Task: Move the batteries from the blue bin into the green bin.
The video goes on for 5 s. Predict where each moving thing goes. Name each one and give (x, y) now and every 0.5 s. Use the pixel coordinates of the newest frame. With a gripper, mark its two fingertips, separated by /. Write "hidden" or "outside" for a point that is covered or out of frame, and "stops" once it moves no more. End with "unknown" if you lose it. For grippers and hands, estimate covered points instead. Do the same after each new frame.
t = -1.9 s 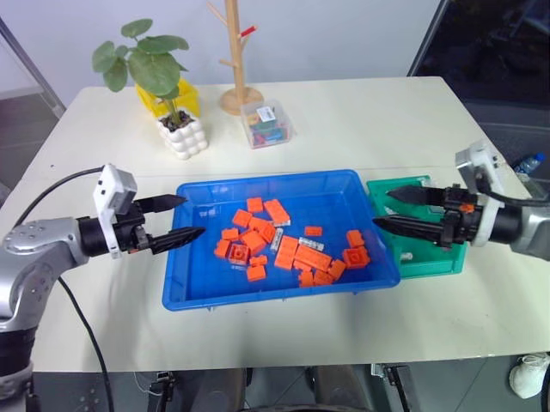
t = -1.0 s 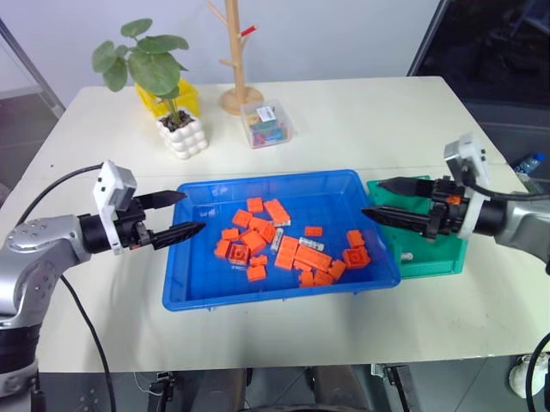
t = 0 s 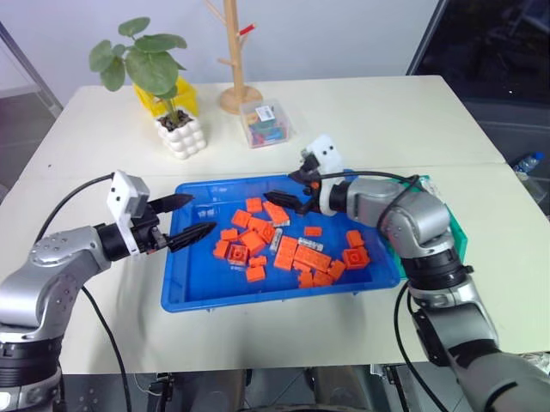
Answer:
long orange brick: (276, 211) (274, 211) (277, 194) (280, 172) (316, 146) (327, 183) (334, 212) (334, 215) (334, 215) hidden hidden
white battery: (278, 222) hidden hidden hidden (276, 222) (277, 222) (278, 222) (278, 222) (278, 222) (273, 218) (267, 212)
left gripper: (194, 197)/(217, 224) (191, 194)/(215, 220) (190, 193)/(215, 218) (189, 191)/(215, 216) (194, 189)/(219, 215) (199, 182)/(222, 209) (199, 179)/(222, 205) (199, 178)/(222, 207) (195, 185)/(220, 214) stops
right gripper: (288, 175)/(263, 195) (279, 188)/(255, 210) (280, 178)/(261, 197) (283, 163)/(270, 177) (318, 142)/(308, 154) (334, 173)/(317, 185) (347, 187)/(321, 205) (304, 202)/(288, 229) (289, 202)/(274, 230) (284, 205)/(270, 234) (278, 210)/(265, 241)

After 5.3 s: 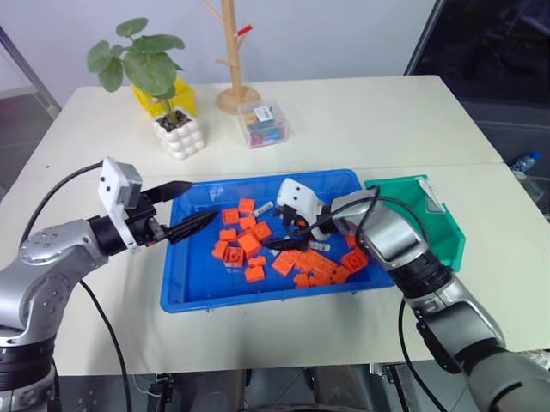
white battery: (263, 209) (258, 208) (254, 208) (250, 212) (247, 215) (248, 214) (251, 211) (253, 208) (252, 208) (269, 171) (326, 151)
white battery: (280, 245) (276, 243) stops
white battery: (318, 245) (312, 242) stops
blue bin: (277, 239) (272, 238) (267, 237) (266, 237) (266, 237) (266, 237) (266, 237) (266, 237) (266, 237) (268, 236) (270, 235)
left gripper: (192, 184)/(218, 212) (190, 188)/(215, 217) (189, 191)/(213, 220) (189, 193)/(214, 221) (188, 192)/(213, 221) (186, 191)/(211, 219) (184, 189)/(210, 216) (183, 192)/(208, 222) (179, 198)/(202, 229) (194, 180)/(217, 210) (232, 160)/(249, 191)
right gripper: (275, 213)/(262, 245) (269, 191)/(257, 219) (261, 195)/(250, 220) (253, 203)/(245, 219) (249, 209)/(245, 218) (250, 208)/(246, 216) (255, 196)/(247, 212) (257, 188)/(247, 218) (253, 199)/(246, 216) (269, 166)/(265, 176) (327, 146)/(322, 157)

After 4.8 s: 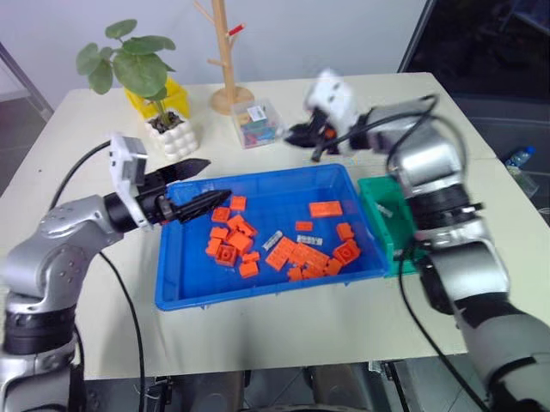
white battery: (287, 134) (384, 176) (406, 230) (412, 243) hidden hidden hidden hidden (416, 244) stops
white battery: (272, 240) (273, 239) (276, 239) (276, 239) (278, 239) (278, 239) (277, 237) (272, 211) (352, 172) (407, 198) (407, 221)
left gripper: (211, 161)/(232, 191) (263, 159)/(275, 191) (266, 166)/(278, 198) (243, 181)/(254, 215) (222, 187)/(236, 222) (207, 186)/(226, 223) (205, 183)/(226, 220) (205, 179)/(226, 216) (232, 168)/(247, 206) (266, 165)/(278, 197) (265, 167)/(276, 200)
right gripper: (288, 129)/(284, 140) (386, 173)/(379, 182) (426, 196)/(407, 218) (356, 150)/(328, 179) (312, 192)/(289, 219) (284, 221)/(265, 249) (278, 232)/(267, 244) (274, 208)/(262, 219) (353, 169)/(340, 179) (408, 195)/(396, 203) (425, 184)/(400, 206)

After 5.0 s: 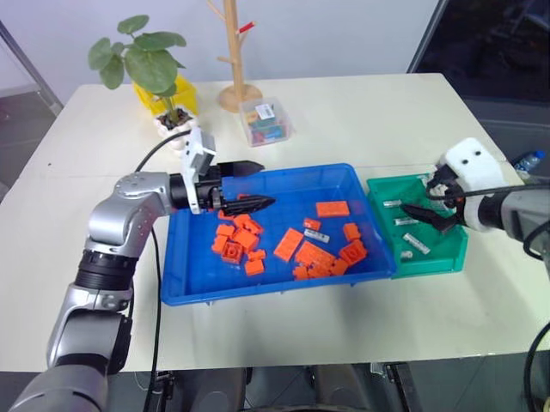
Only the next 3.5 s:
white battery: (316, 235) (319, 236) (317, 235) (320, 236) (322, 237) (331, 236) (377, 225) (410, 217)
blue bin: (275, 233) (278, 233) (277, 233) (280, 233) (282, 233) (288, 233) stops
left gripper: (265, 167)/(276, 200) (248, 170)/(260, 204) (238, 169)/(254, 204) (232, 166)/(251, 199) (230, 162)/(250, 196) (233, 161)/(252, 194) (260, 166)/(273, 201) (282, 170)/(289, 206)
right gripper: (425, 184)/(400, 206) (354, 186)/(328, 212) (338, 209)/(318, 238) (331, 215)/(313, 243) (329, 225)/(317, 244) (336, 230)/(329, 240) (390, 214)/(377, 225) (436, 192)/(411, 215)

